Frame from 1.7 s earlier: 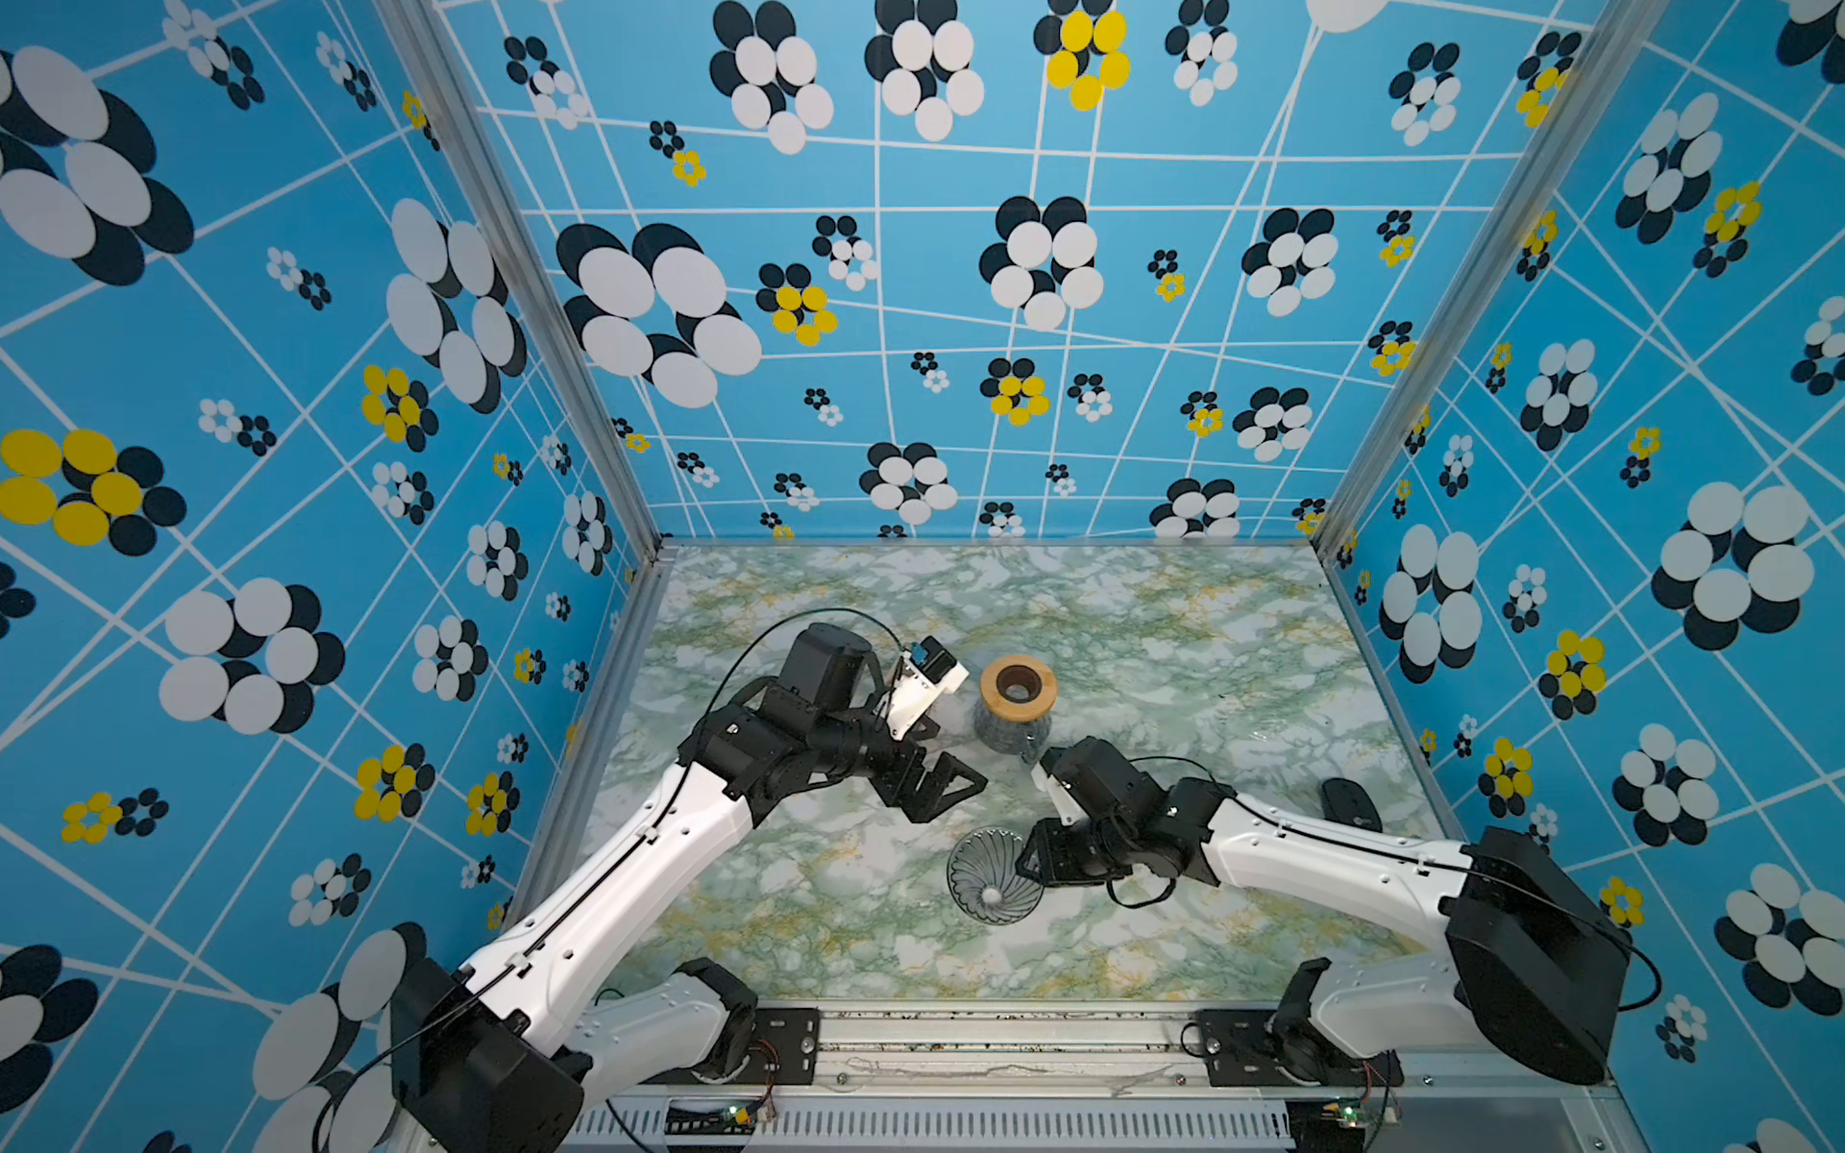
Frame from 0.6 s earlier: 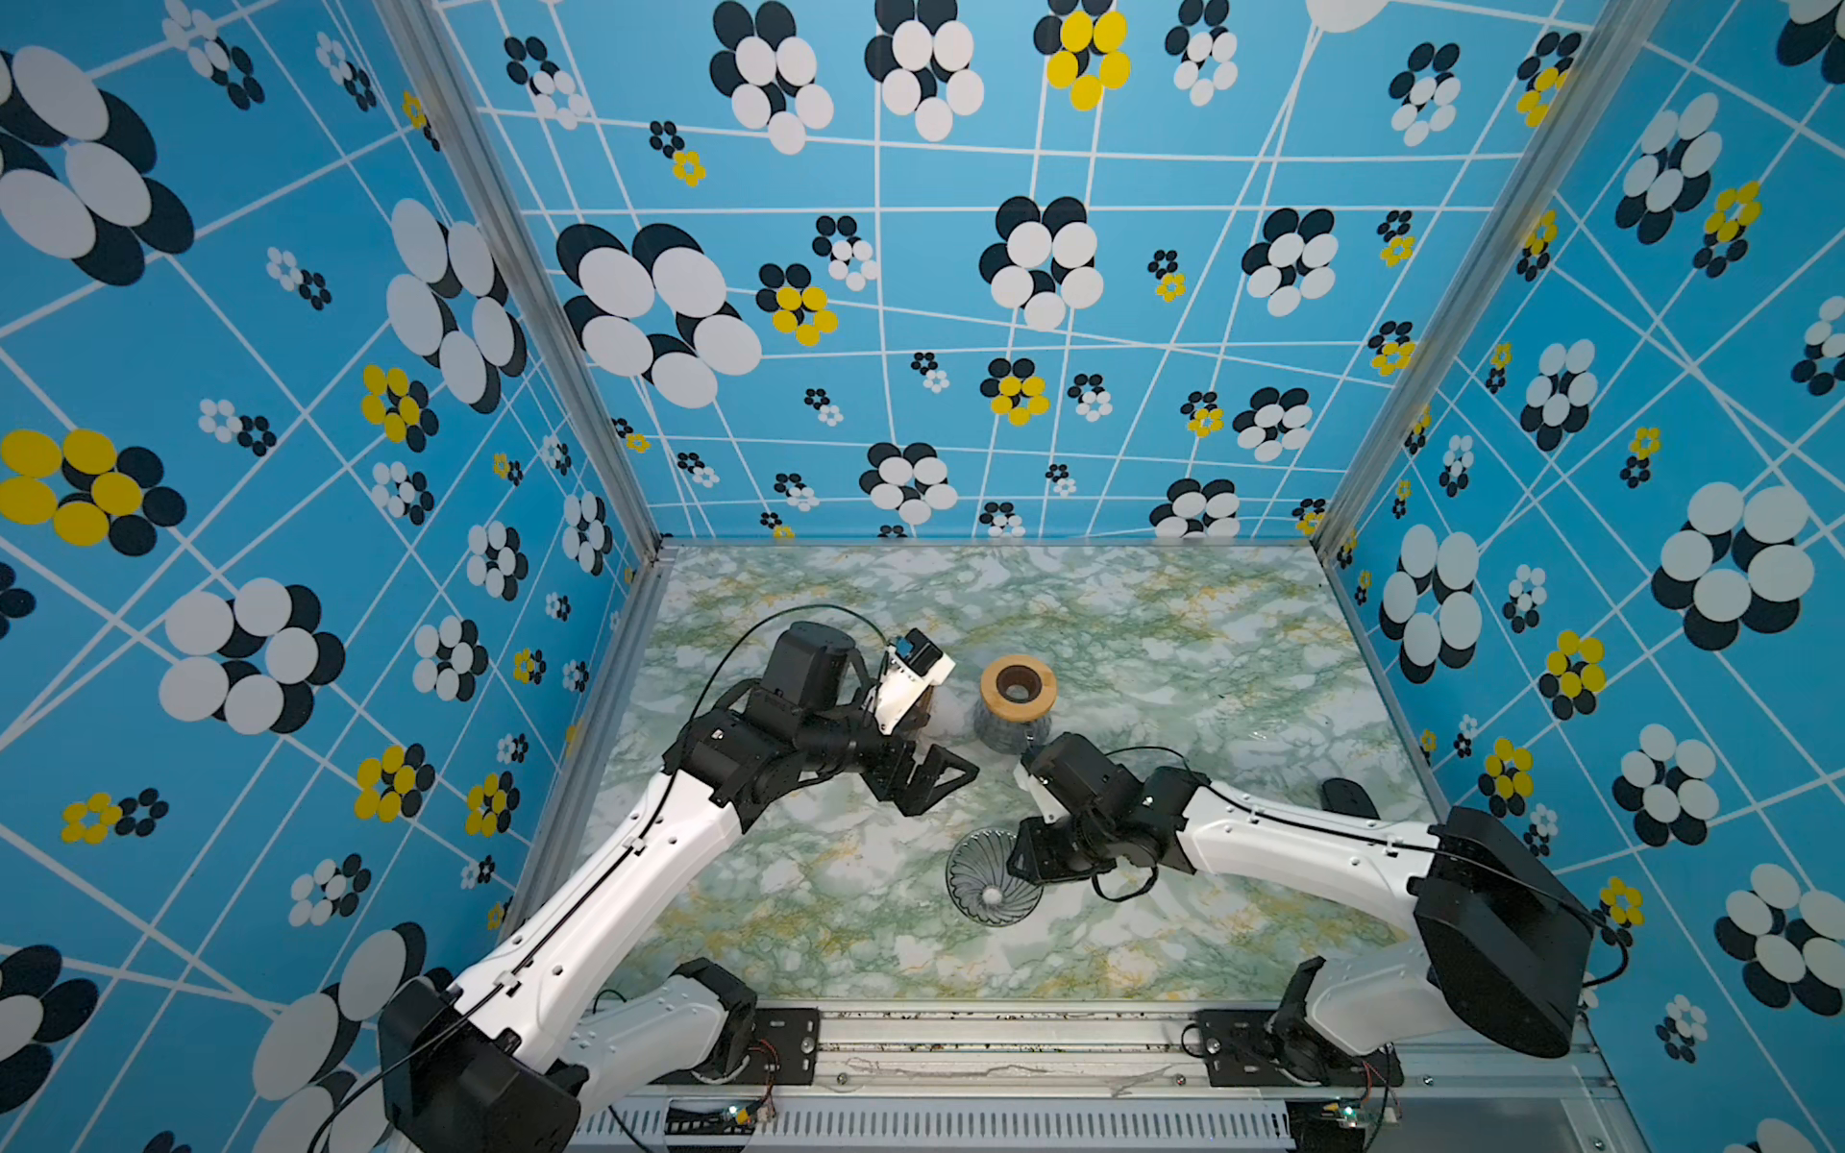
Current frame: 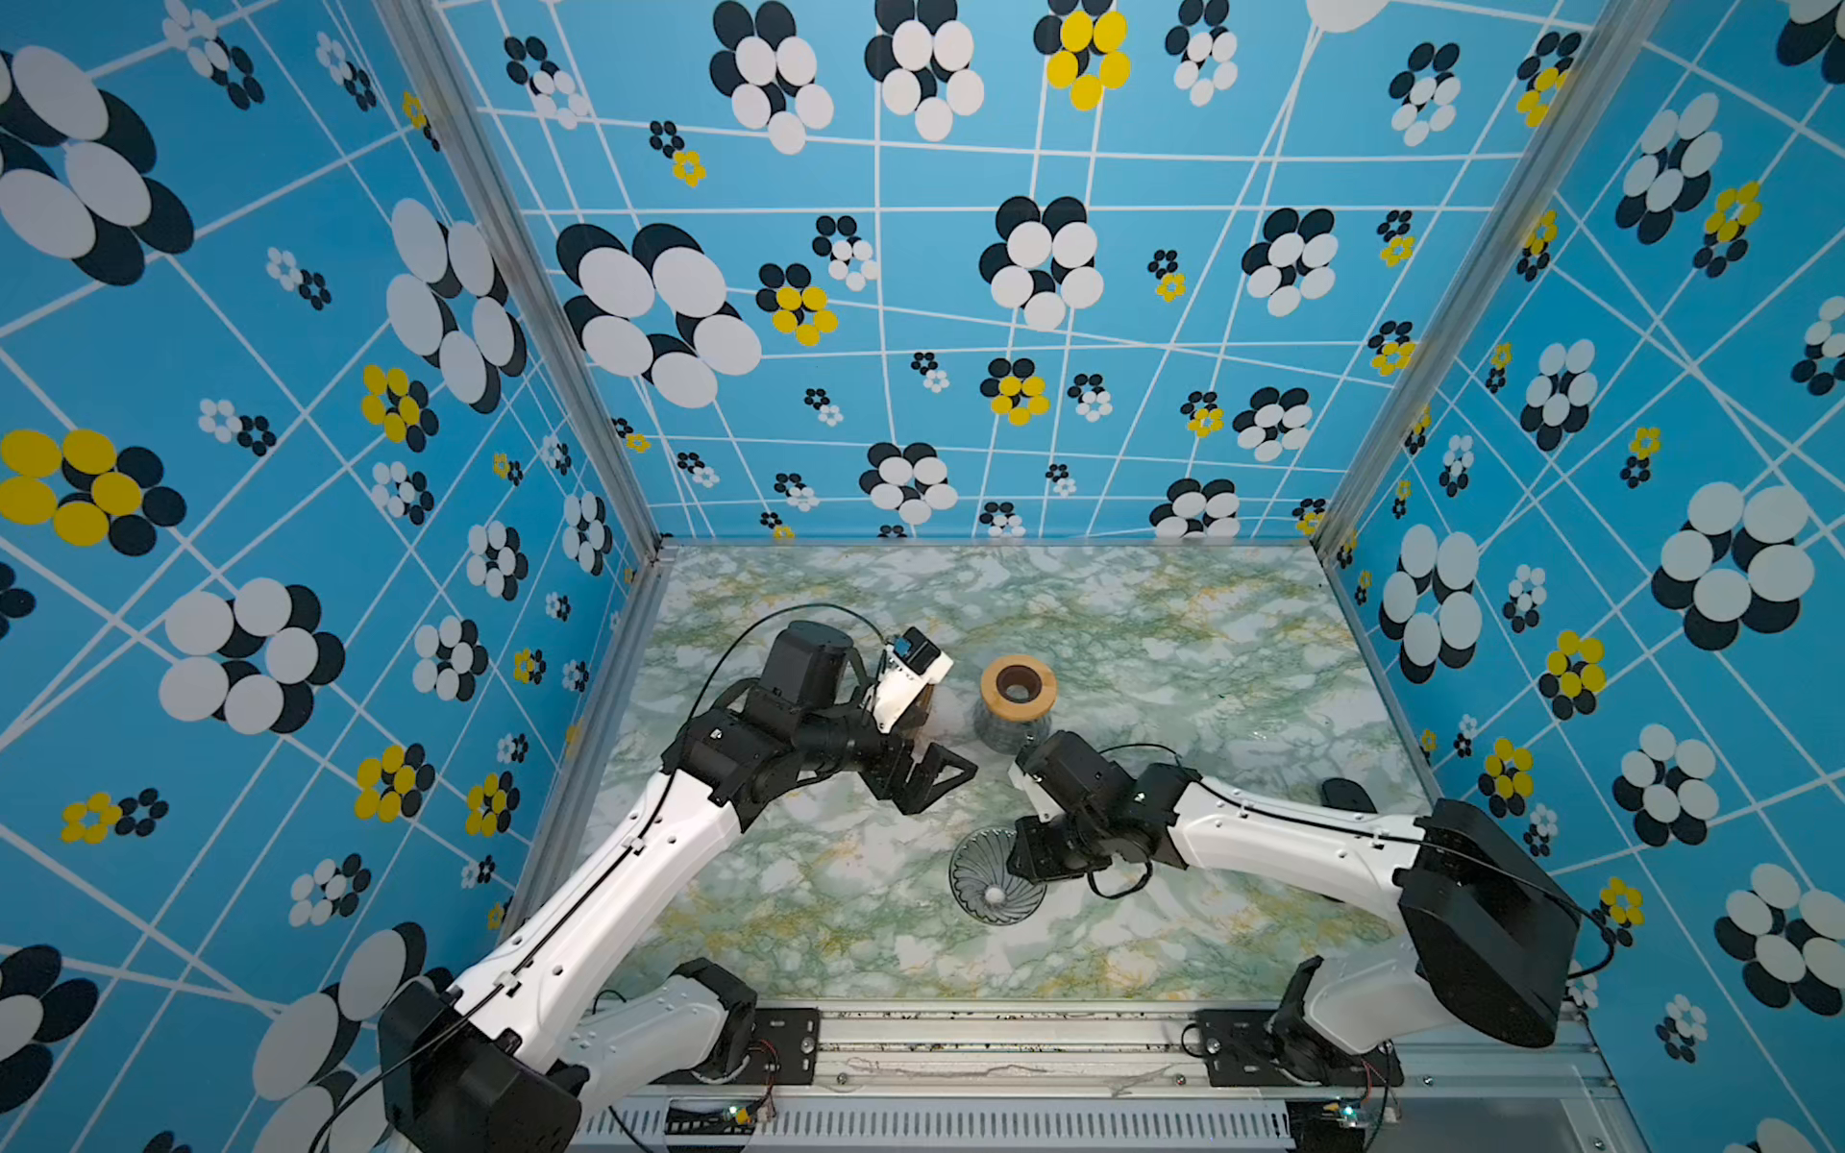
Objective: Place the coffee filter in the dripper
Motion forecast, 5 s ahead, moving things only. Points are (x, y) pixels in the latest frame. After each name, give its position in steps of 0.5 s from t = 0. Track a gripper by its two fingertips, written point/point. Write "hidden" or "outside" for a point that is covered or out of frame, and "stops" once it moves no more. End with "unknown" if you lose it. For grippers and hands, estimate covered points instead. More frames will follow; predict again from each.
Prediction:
ribbed glass dripper: (997, 876) (993, 872) (992, 869) (997, 856) (1003, 824) (1008, 777) (1015, 706) (1016, 667) stops
robot's right gripper: (1009, 868)/(1021, 867) (1010, 866)/(1017, 865) (1010, 865)/(1016, 865) (1014, 844)/(1020, 843) (1029, 831)/(1035, 831) (1025, 772)/(1030, 772) (1035, 698)/(1040, 698) (1038, 663)/(1042, 663) stops

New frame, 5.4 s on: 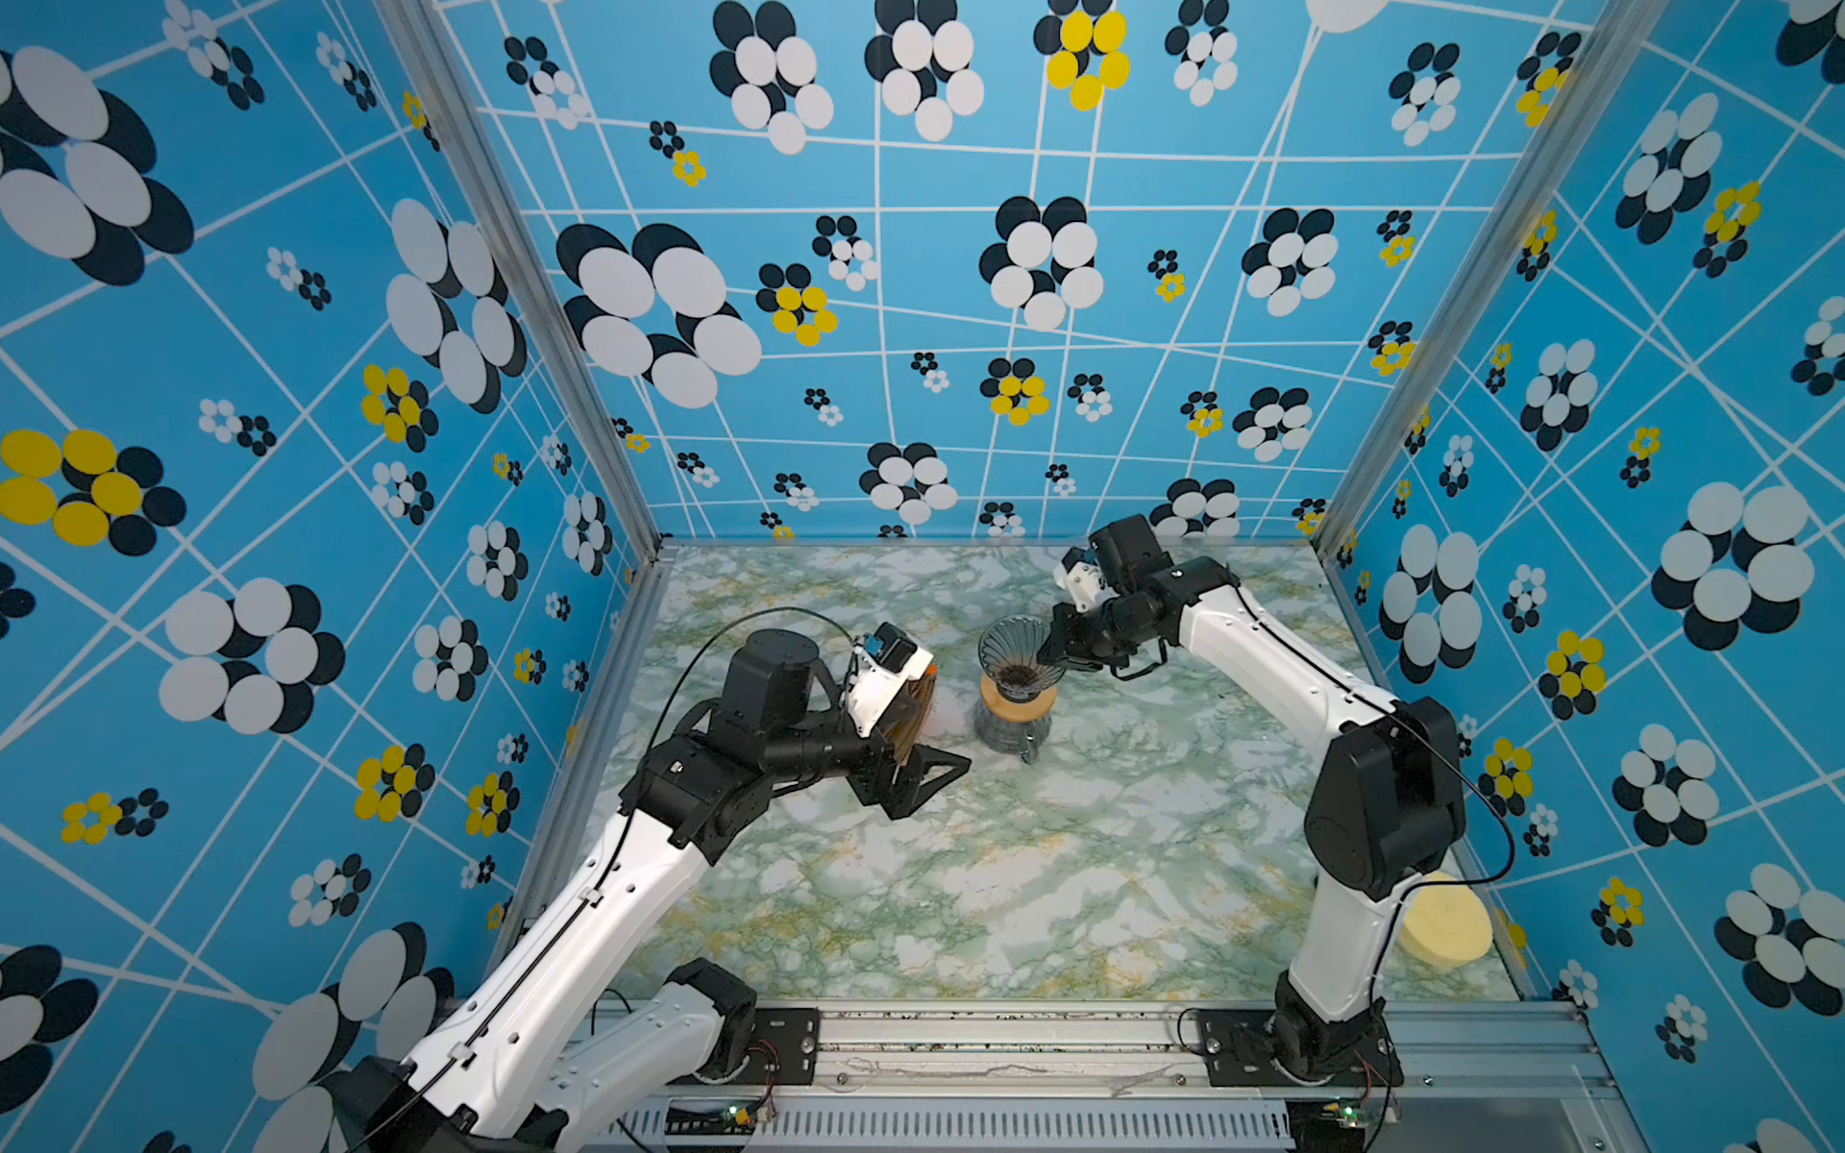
robot's left gripper: (921, 708)/(967, 763) (921, 708)/(967, 763) (921, 707)/(967, 763) (921, 707)/(967, 763) (920, 707)/(966, 762) (920, 707)/(966, 762) (919, 706)/(965, 761) (917, 702)/(965, 753) (919, 676)/(979, 695) (919, 665)/(985, 658) (932, 648)/(994, 634)
robot's right gripper: (1039, 659)/(1043, 659) (1038, 662)/(1042, 663) (1037, 664)/(1042, 665) (1035, 664)/(1043, 666) (1036, 664)/(1043, 666) (1036, 664)/(1043, 666) (1034, 665)/(1047, 668) (1037, 641)/(1064, 647) (1070, 660)/(1107, 663) (1091, 687)/(1148, 683) (1104, 709)/(1162, 702)

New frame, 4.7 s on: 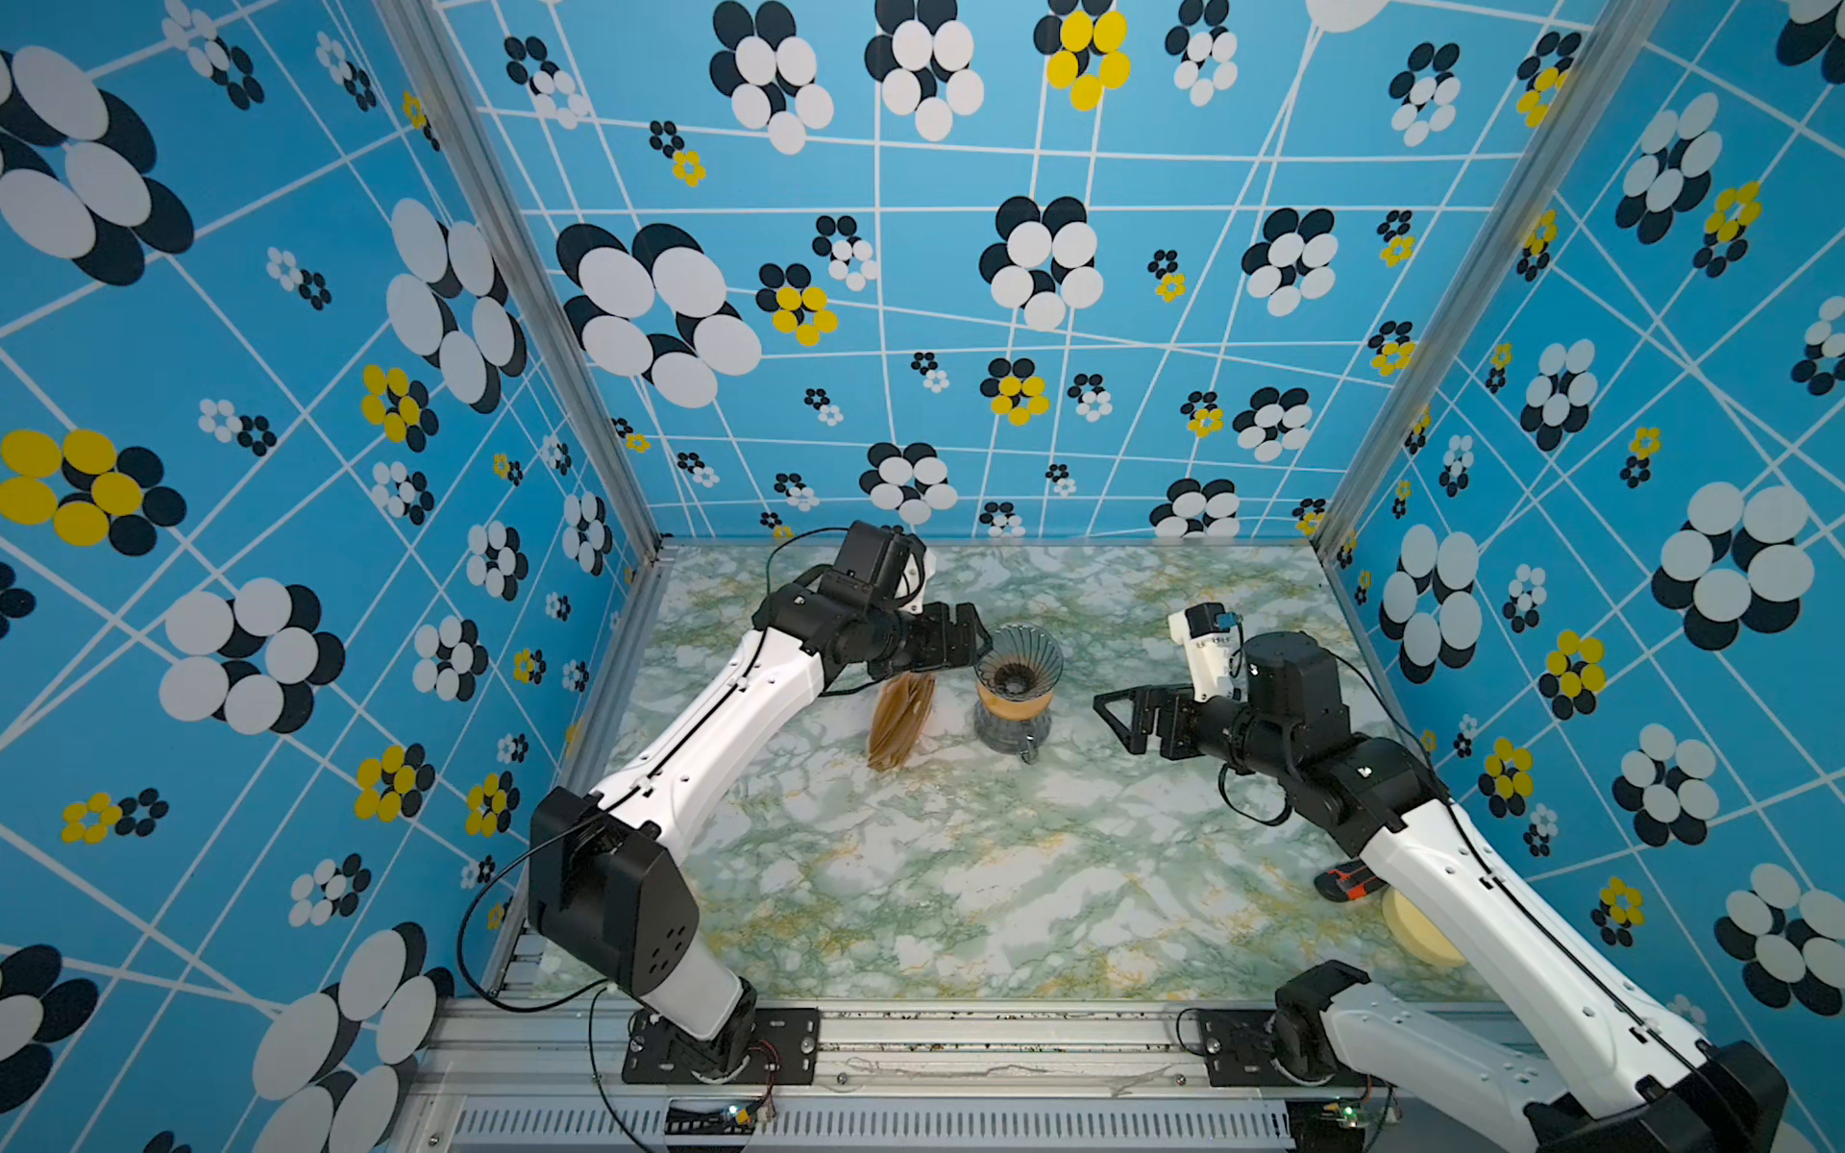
robot's left gripper: (926, 656)/(989, 645) (946, 652)/(1005, 640) (963, 649)/(1012, 639) (975, 655)/(1007, 648) (986, 656)/(1004, 652) (985, 651)/(999, 647) (989, 650)/(999, 647) (990, 649)/(1001, 645) (989, 648)/(998, 645) (984, 646)/(997, 641) (967, 641)/(1004, 630)

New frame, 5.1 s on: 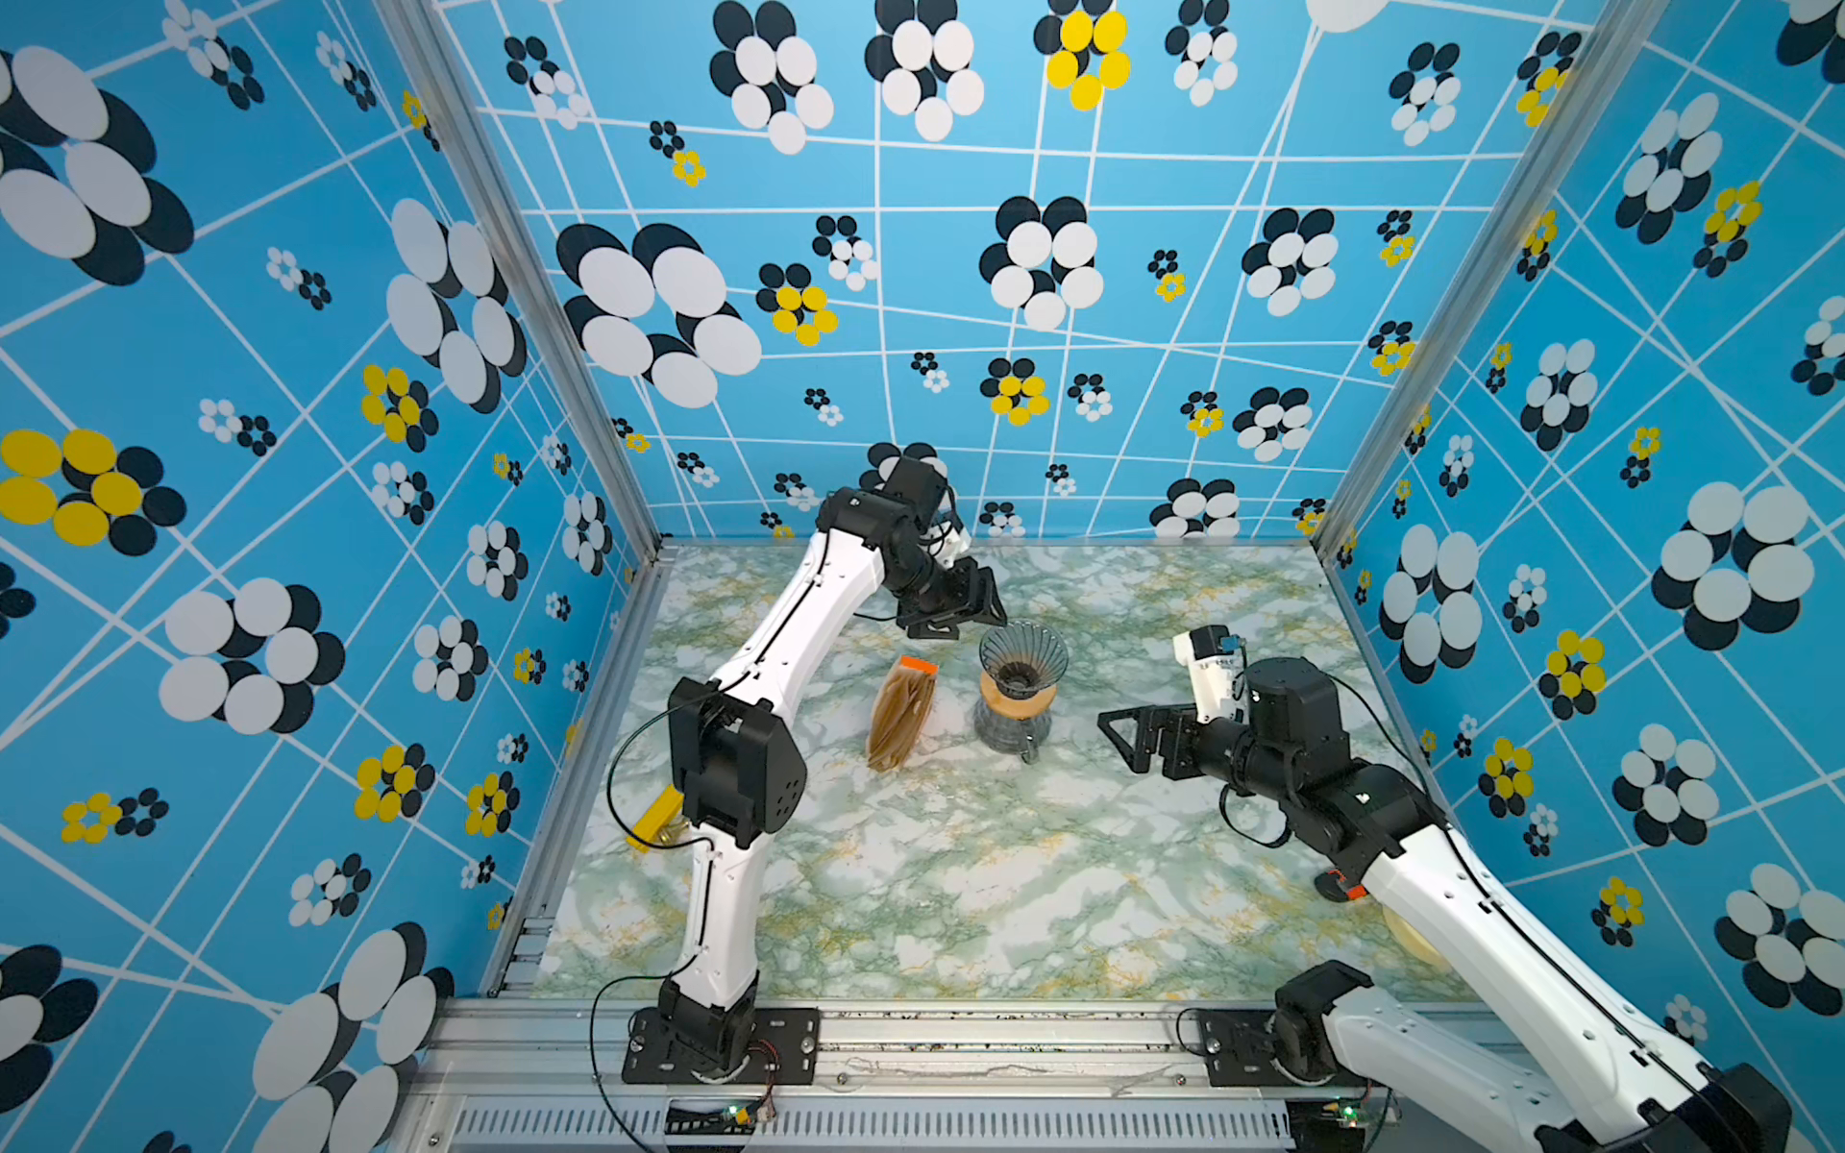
robot's left gripper: (959, 634)/(1006, 621) (967, 628)/(1028, 624) (1009, 634)/(1052, 648) (961, 628)/(1013, 640) (893, 650)/(928, 653) (888, 671)/(907, 674) (893, 687)/(906, 690) stops
robot's right gripper: (1101, 719)/(1158, 715) (1123, 728)/(1184, 727) (1150, 746)/(1218, 758) (1111, 757)/(1171, 764) (1088, 756)/(1144, 758) (1088, 762)/(1143, 764) stops

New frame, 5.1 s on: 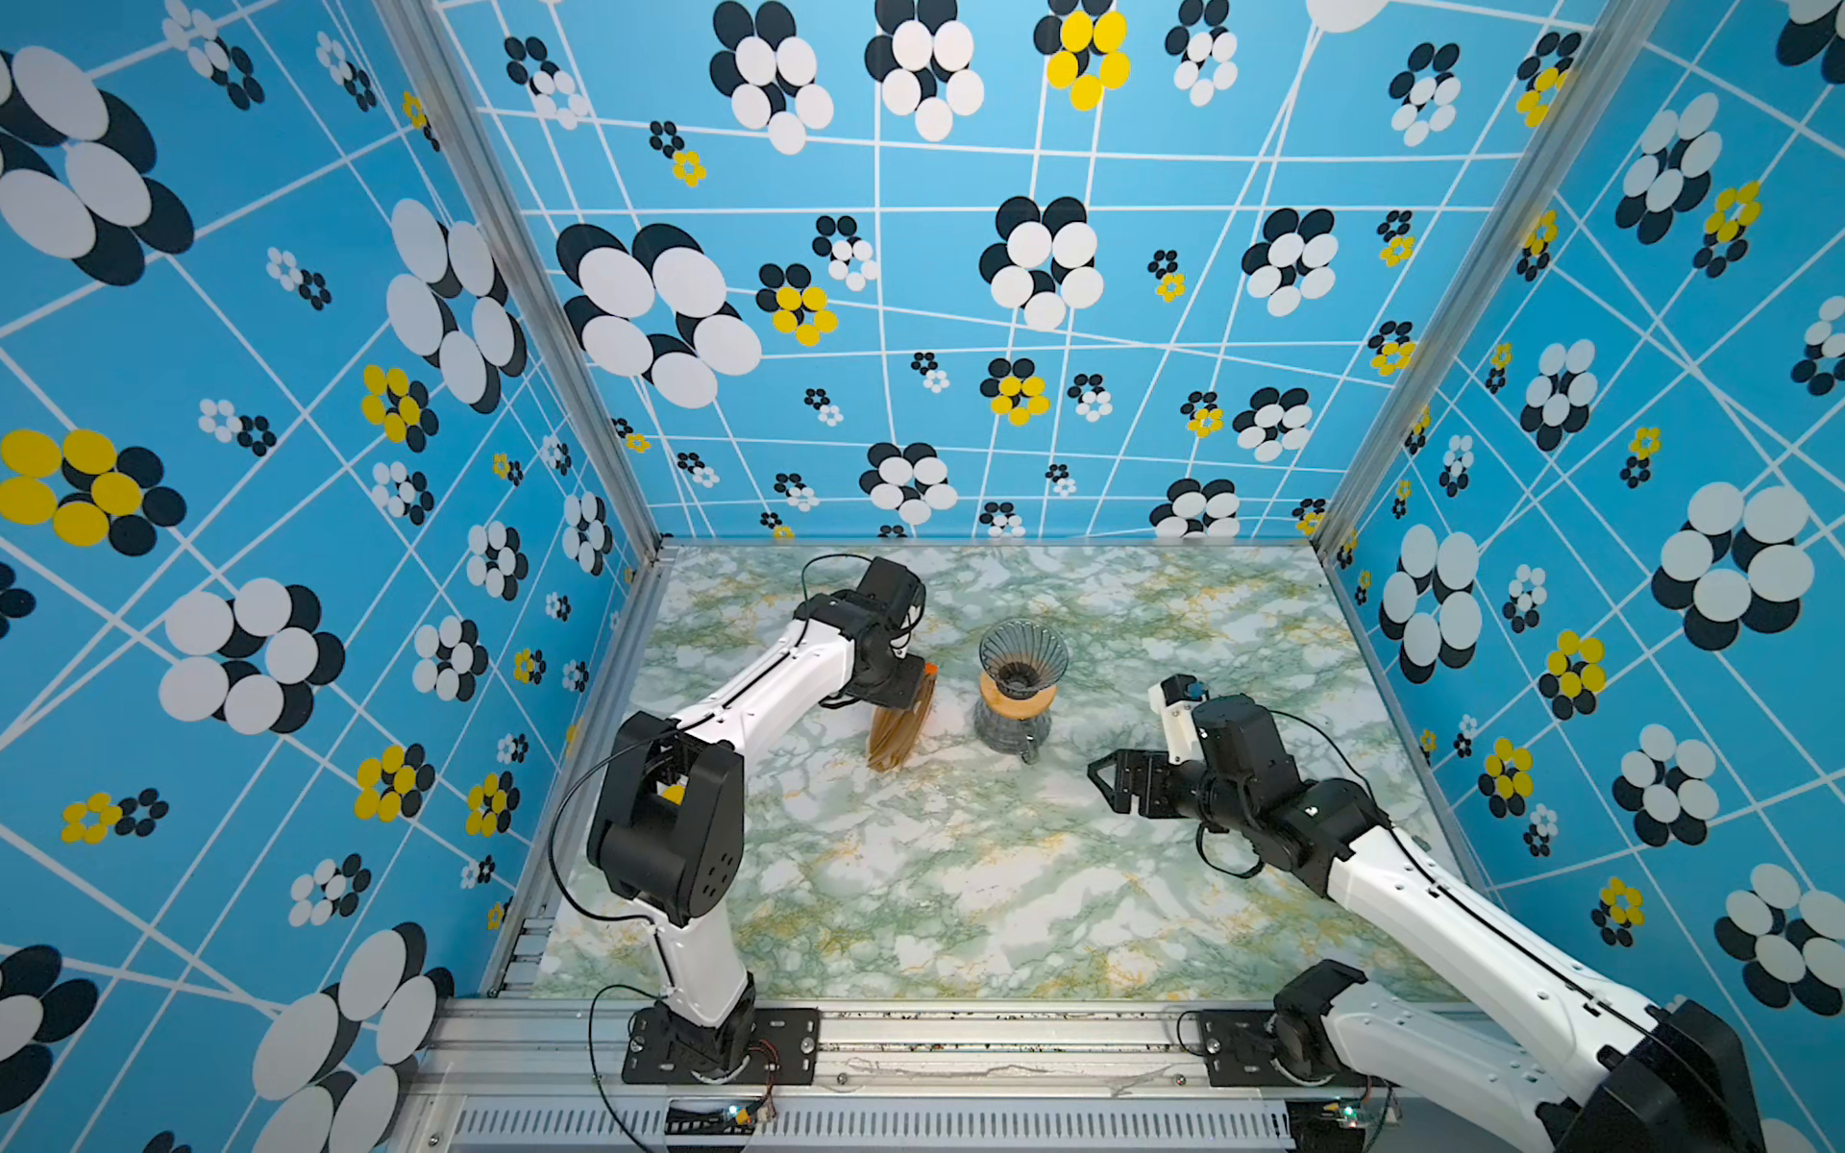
brown paper coffee filter: (905, 715) (905, 715) (899, 700) (943, 665) (1004, 644) (1029, 649) stops
robot's left gripper: (888, 691)/(897, 693) (895, 691)/(897, 692) (888, 670)/(889, 670) (925, 642)/(927, 641) (983, 616)/(985, 615) (1007, 623)/(1008, 622) (987, 623)/(1005, 611) (965, 600)/(1004, 587) (963, 609)/(1006, 614) stops
robot's right gripper: (1090, 770)/(1146, 772) (1090, 770)/(1146, 772) (1092, 769)/(1143, 771) (1094, 754)/(1144, 756) (1120, 761)/(1172, 762) (1130, 776)/(1183, 777) (1136, 781)/(1190, 782) (1133, 749)/(1189, 749) (1107, 678)/(1151, 675) (1074, 648)/(1086, 646) (1037, 639)/(1045, 637)

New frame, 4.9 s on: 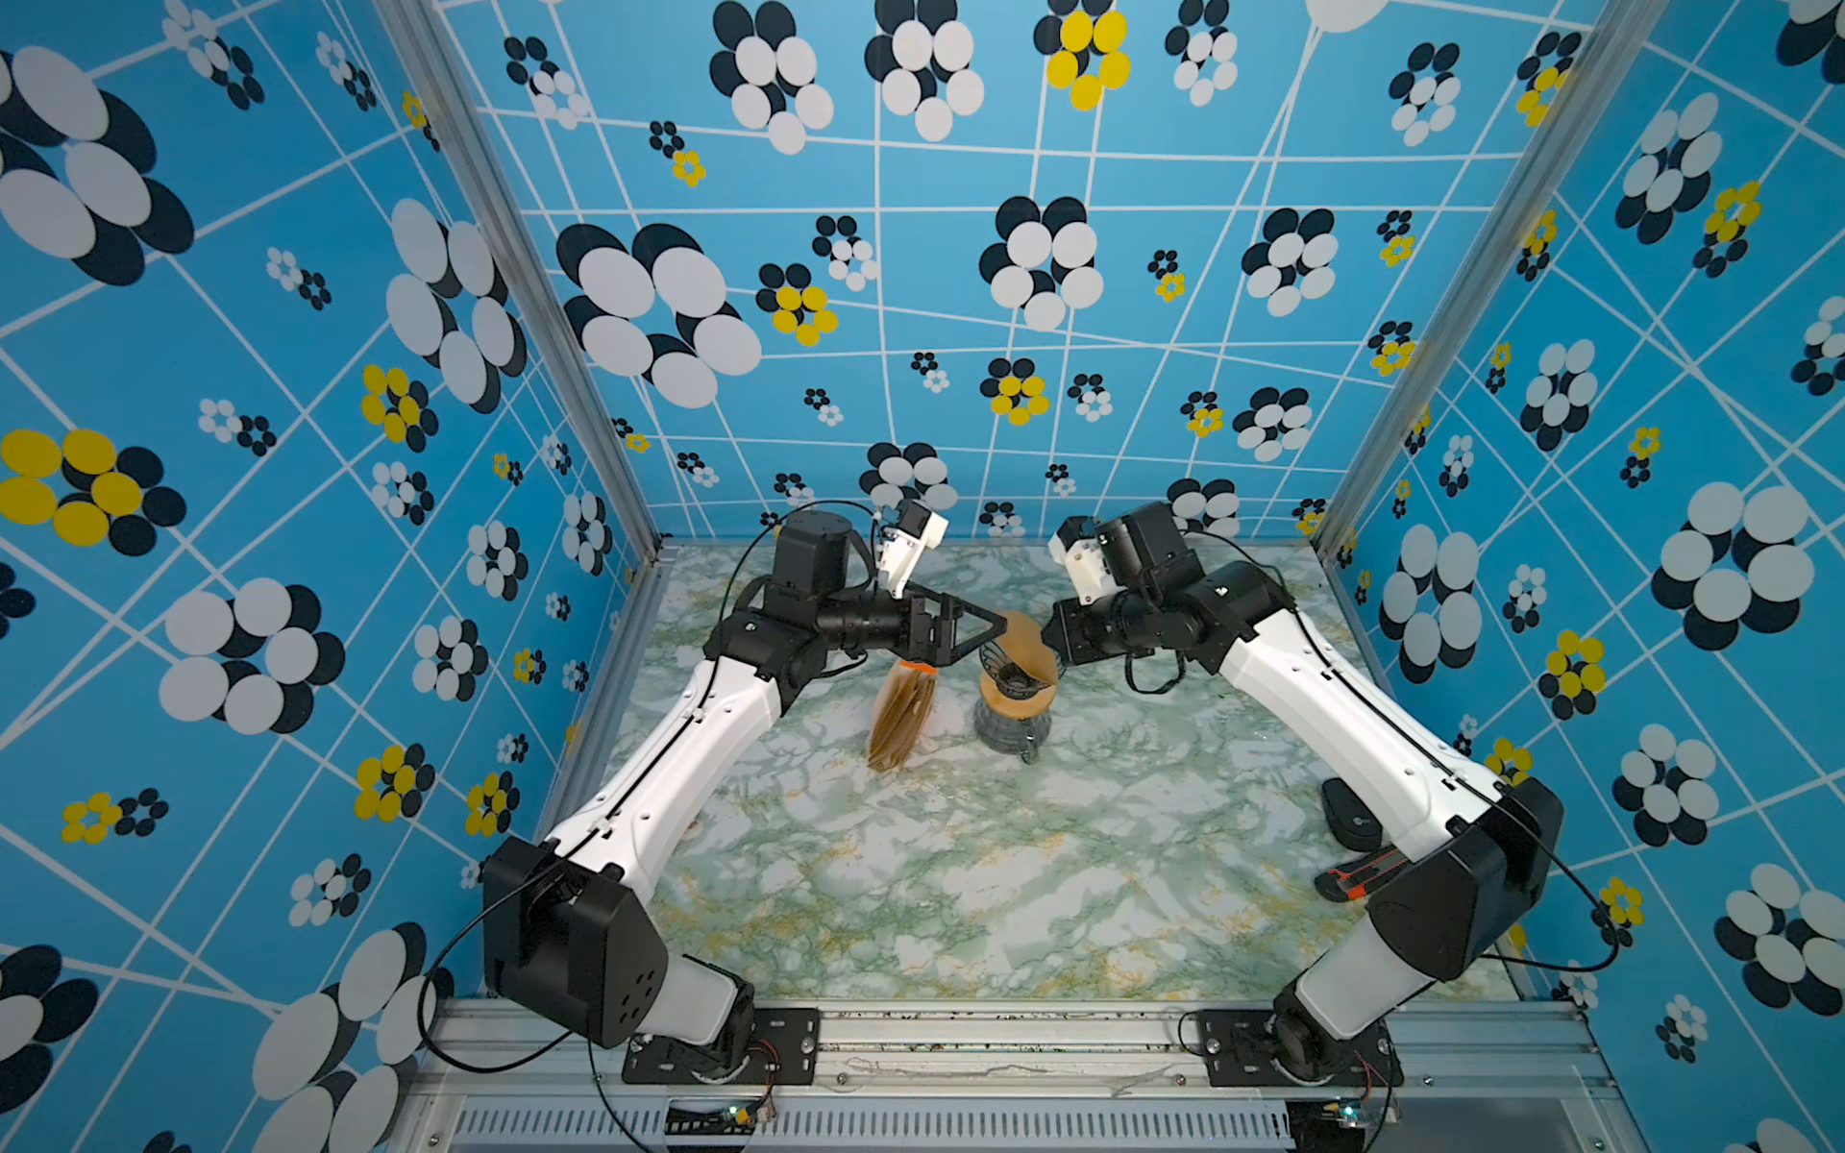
robot's right gripper: (1043, 637)/(1052, 636) (1022, 631)/(1029, 630) (1023, 640)/(1033, 638) (1018, 652)/(1036, 647) (1014, 658)/(1040, 651) (1021, 645)/(1036, 641) (1013, 648)/(1025, 644) (1008, 656)/(1025, 650) (1007, 666)/(1026, 659) stops

